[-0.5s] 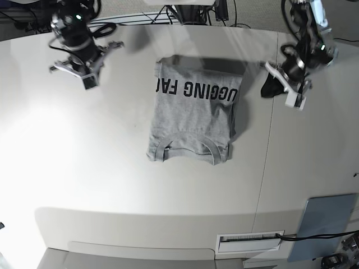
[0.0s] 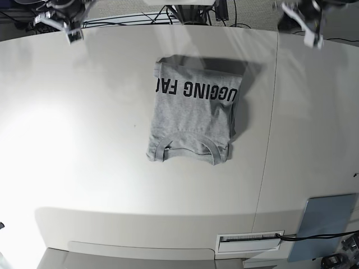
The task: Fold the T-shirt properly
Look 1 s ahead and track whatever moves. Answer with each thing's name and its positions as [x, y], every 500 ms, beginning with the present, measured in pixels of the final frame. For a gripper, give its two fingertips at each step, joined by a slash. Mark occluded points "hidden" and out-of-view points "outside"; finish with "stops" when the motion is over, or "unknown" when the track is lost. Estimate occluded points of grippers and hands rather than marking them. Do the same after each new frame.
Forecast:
robot's left gripper: [281, 34]/[281, 34] outside outside
robot's right gripper: [78, 18]/[77, 18] outside outside

